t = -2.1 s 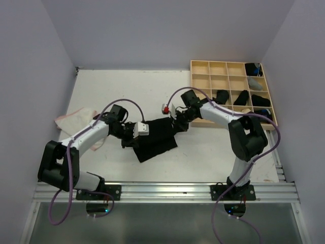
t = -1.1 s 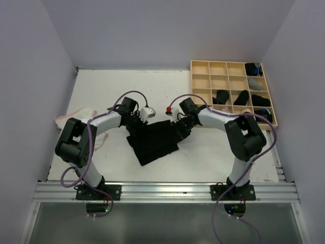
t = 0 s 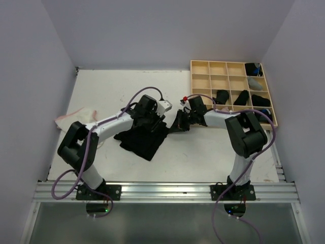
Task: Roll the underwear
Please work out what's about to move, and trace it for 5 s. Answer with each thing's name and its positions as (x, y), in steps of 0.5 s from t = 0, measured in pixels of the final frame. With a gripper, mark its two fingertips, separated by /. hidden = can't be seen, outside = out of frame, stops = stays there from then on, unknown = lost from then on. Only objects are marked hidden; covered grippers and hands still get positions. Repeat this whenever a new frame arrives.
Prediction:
robot's left gripper: (154, 123)/(157, 127) (159, 124)/(163, 128) (161, 126)/(163, 128) (162, 125)/(162, 125) (165, 134)/(165, 134) (164, 132)/(166, 135) (159, 122)/(163, 128) (143, 140)/(147, 147) (141, 143)/(143, 147) (144, 144)/(144, 144) (152, 151)/(152, 151)
robot's right gripper: (169, 131)/(169, 131) (169, 131)/(169, 131) (168, 130)/(168, 130) (168, 130)/(168, 130) (168, 130)/(168, 130) (171, 131)/(172, 131) (168, 124)/(172, 124) (168, 128)/(169, 129) (168, 128)/(168, 128) stops

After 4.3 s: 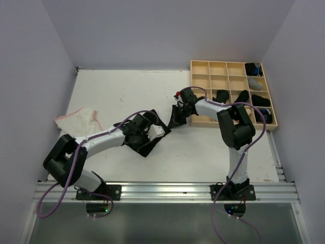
robot's left gripper: (142, 145)/(142, 145) (150, 145)/(150, 145) (154, 157)/(154, 157) (156, 152)/(156, 152) (151, 134)/(154, 140) (123, 128)/(127, 132) (125, 148)/(124, 158) (126, 151)/(126, 151) (127, 148)/(127, 148) (128, 147)/(128, 147) (128, 145)/(128, 145)
robot's right gripper: (168, 128)/(168, 128) (169, 127)/(169, 127) (170, 124)/(170, 124) (164, 108)/(168, 109) (165, 114)/(169, 115) (161, 140)/(166, 141) (161, 143)/(166, 144) (159, 145)/(163, 146) stops

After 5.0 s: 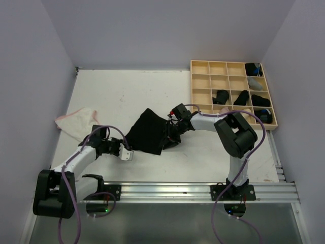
robot's left gripper: (128, 145)/(128, 145) (129, 147)/(129, 147) (130, 146)/(130, 146) (130, 146)/(130, 146) (129, 146)/(129, 146) (129, 146)/(129, 146) (129, 144)/(129, 146) (127, 138)/(125, 144) (140, 138)/(140, 141) (140, 144)/(140, 145) (141, 131)/(141, 136)
robot's right gripper: (159, 146)/(163, 148) (158, 147)/(162, 148) (157, 146)/(160, 148) (157, 147)/(159, 147) (159, 145)/(160, 145) (164, 143)/(164, 143) (165, 147)/(166, 148) (160, 116)/(162, 117) (166, 120)/(170, 121) (171, 120)/(173, 120) (163, 112)/(165, 112)

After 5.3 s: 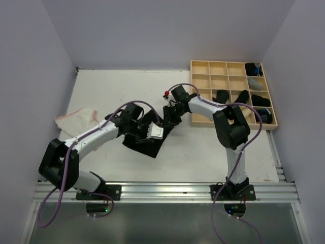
black underwear: (150, 134) (151, 132) (153, 133) (151, 133) (150, 133) (148, 134) (147, 134) (145, 133) (140, 133) (141, 132) (142, 127)
robot's left gripper: (154, 137)/(153, 142) (154, 153)/(154, 154) (148, 148)/(146, 155) (141, 134)/(142, 136) (139, 120)/(141, 123) (144, 106)/(146, 108) (150, 119)/(151, 119) (143, 111)/(145, 111) (138, 104)/(141, 105) (151, 121)/(153, 121) (152, 114)/(154, 114)
robot's right gripper: (163, 129)/(165, 129) (166, 127)/(169, 127) (165, 125)/(168, 124) (163, 128)/(164, 128) (153, 141)/(155, 140) (158, 113)/(160, 113) (158, 128)/(159, 128) (158, 131)/(159, 131) (156, 129)/(158, 129) (155, 141)/(156, 141) (160, 149)/(160, 149)

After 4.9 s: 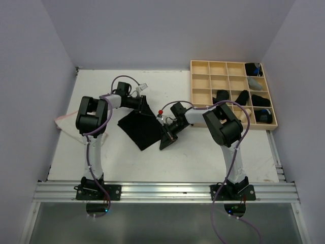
black underwear: (142, 128) (141, 128) (140, 131) (140, 134) (139, 134) (138, 131) (138, 129) (138, 129) (140, 133) (142, 134) (143, 133)
robot's left gripper: (152, 114)/(154, 115) (151, 116)/(152, 116) (150, 117)/(152, 117) (151, 120)/(152, 120) (153, 121)/(154, 122) (152, 118)/(154, 119) (124, 99)/(129, 102) (117, 123)/(121, 125) (127, 112)/(132, 114) (128, 94)/(139, 100) (118, 106)/(126, 110)
robot's right gripper: (160, 149)/(160, 149) (153, 126)/(153, 126) (155, 136)/(155, 136) (148, 146)/(149, 146) (147, 139)/(148, 139) (151, 146)/(152, 147) (142, 129)/(144, 129) (152, 127)/(153, 126) (153, 144)/(154, 143) (146, 136)/(147, 135) (140, 131)/(142, 131)

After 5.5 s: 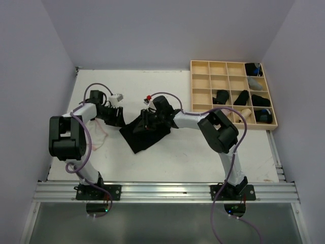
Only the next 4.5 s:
black underwear: (144, 132) (143, 132) (143, 132) (142, 129) (142, 128) (144, 129) (147, 130) (150, 130) stops
robot's left gripper: (120, 125)/(126, 126) (121, 127)/(124, 127) (123, 127)/(123, 127) (124, 130)/(124, 130) (126, 129)/(126, 129) (131, 129)/(131, 129) (142, 138)/(142, 138) (146, 142)/(146, 142) (146, 141)/(146, 141) (146, 139)/(146, 139)
robot's right gripper: (134, 132)/(136, 133) (134, 138)/(137, 139) (134, 137)/(137, 138) (138, 134)/(141, 135) (149, 140)/(153, 141) (147, 141)/(151, 143) (147, 141)/(151, 143) (149, 141)/(152, 142) (156, 134)/(157, 135) (155, 135)/(156, 136)

